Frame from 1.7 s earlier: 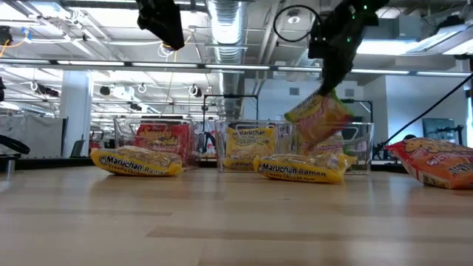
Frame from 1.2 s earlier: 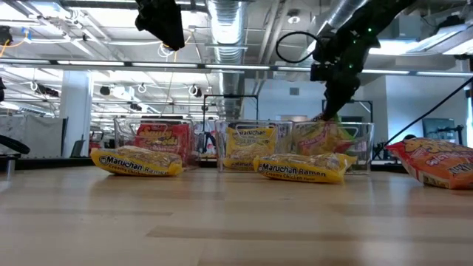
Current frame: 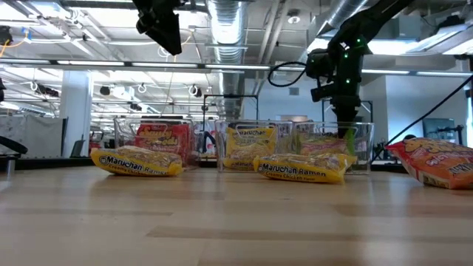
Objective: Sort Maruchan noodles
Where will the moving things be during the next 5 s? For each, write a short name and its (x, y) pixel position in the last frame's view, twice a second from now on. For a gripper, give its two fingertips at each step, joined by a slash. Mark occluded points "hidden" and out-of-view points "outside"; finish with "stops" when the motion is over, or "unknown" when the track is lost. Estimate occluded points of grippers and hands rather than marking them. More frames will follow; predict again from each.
robot's left gripper: (176, 54)/(180, 53) (169, 44)/(173, 41) (141, 30)/(145, 25) (125, 11)/(128, 4) outside outside outside stops
robot's right gripper: (339, 138)/(339, 137) (333, 112)/(336, 112) (348, 92)/(349, 97) (359, 71)/(363, 83) (364, 63)/(374, 78) (326, 88)/(343, 101) (324, 101)/(336, 111) (342, 103)/(351, 113) (336, 113)/(350, 128) (294, 101)/(305, 121) (309, 129)/(317, 138)

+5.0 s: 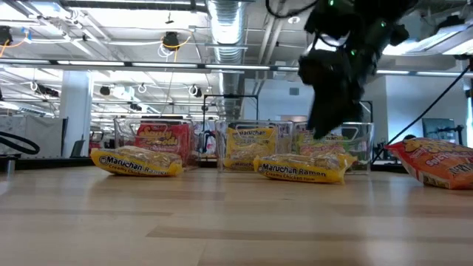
yellow Maruchan ramen packet: (304, 168) (303, 158) (302, 149) (299, 124) (291, 97) (265, 71) (262, 84) (258, 123) (253, 142) (251, 145) (250, 149)
robot's right gripper: (309, 129)/(317, 138) (314, 175)/(322, 177) (319, 179)/(319, 179) (320, 151)/(321, 151) (305, 102)/(305, 102) (274, 78)/(274, 78) (270, 89)/(270, 89) (276, 125)/(276, 125) (270, 141)/(270, 140) (267, 142)/(267, 140) (264, 135)/(264, 133)

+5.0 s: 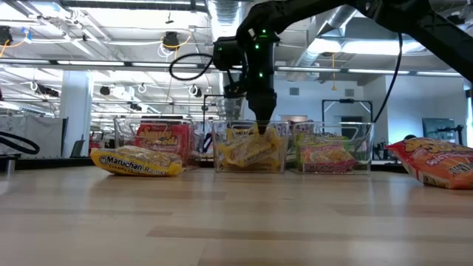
robot's left gripper: outside outside outside outside outside outside outside outside outside outside (93, 20)/(92, 12)
robot's right gripper: (263, 134)/(263, 132) (263, 127)/(263, 128) (254, 134)/(254, 138) (254, 152)/(255, 155) (250, 159)/(251, 160) (257, 149)/(259, 151) (254, 150)/(257, 152) (256, 138)/(258, 140) (265, 111)/(268, 114) (272, 41)/(274, 46) (344, 39)/(346, 43)

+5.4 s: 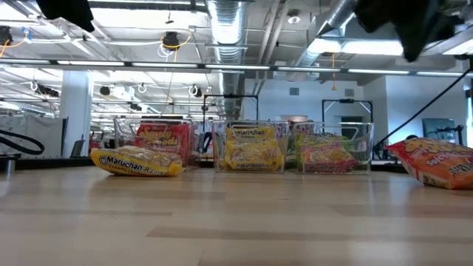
orange Samyang ramen packet: (438, 163) (438, 163) (438, 163) (437, 165) (437, 166) (424, 151) (379, 87) (302, 61) (272, 55) (258, 54) (257, 54)
robot's left gripper: (95, 29)/(93, 19) (92, 28)/(89, 17) (101, 17)/(96, 5) (103, 14)/(99, 1) (104, 14)/(99, 1) (103, 14)/(100, 1) (108, 19)/(107, 6) (151, 14)/outside (186, 28)/(195, 14) (218, 33)/(227, 17) (234, 41)/(243, 24)
robot's right gripper: (406, 57)/(410, 62) outside outside (449, 163)/(460, 151) (461, 181)/(466, 175) (444, 153)/(445, 153) (372, 80)/(373, 80) (301, 49)/(302, 50) (262, 45)/(263, 46) (258, 48)/(258, 49) (257, 48)/(258, 48)

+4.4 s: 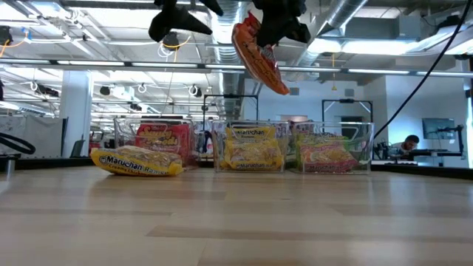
orange Samyang ramen packet: (258, 54) (257, 54) (256, 54) (256, 54) (251, 51) (246, 48) (206, 41) (157, 33) (162, 69) (172, 88) (175, 118)
robot's left gripper: (213, 31)/(222, 15) (233, 42)/(241, 25) (244, 43)/(252, 25) (246, 40)/(253, 22) (248, 34)/(251, 27) (248, 26)/(248, 26) (205, 15)/(205, 15) (156, 9)/(156, 9) (155, 45)/(155, 45) (166, 69)/(166, 69) (170, 97)/(170, 97)
robot's right gripper: (258, 48)/(258, 49) (258, 48)/(258, 49) (257, 46)/(258, 47) (255, 45)/(255, 46) (255, 46)/(255, 47) (255, 45)/(258, 50) (246, 25)/(252, 39) (245, 13)/(250, 28) stops

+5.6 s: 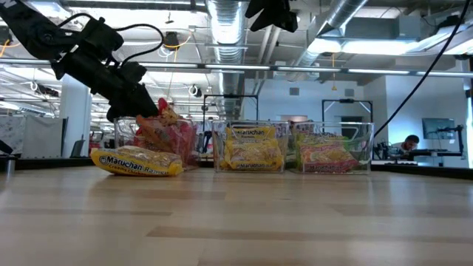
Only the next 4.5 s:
orange Samyang ramen packet: (166, 134) (166, 134) (162, 136) (156, 140) stops
robot's left gripper: (159, 117)/(160, 114) (157, 118)/(162, 111) (157, 101)/(162, 95) (162, 97)/(167, 90) (191, 40)/(192, 27) outside outside outside outside outside
robot's right gripper: (247, 15)/(252, 30) (247, 15)/(252, 30) (247, 16)/(252, 30) (248, 16)/(252, 30) (266, 26)/(270, 39) (310, 37)/(309, 50) (292, 31)/(291, 48) outside/(221, 13) outside outside/(146, 10)

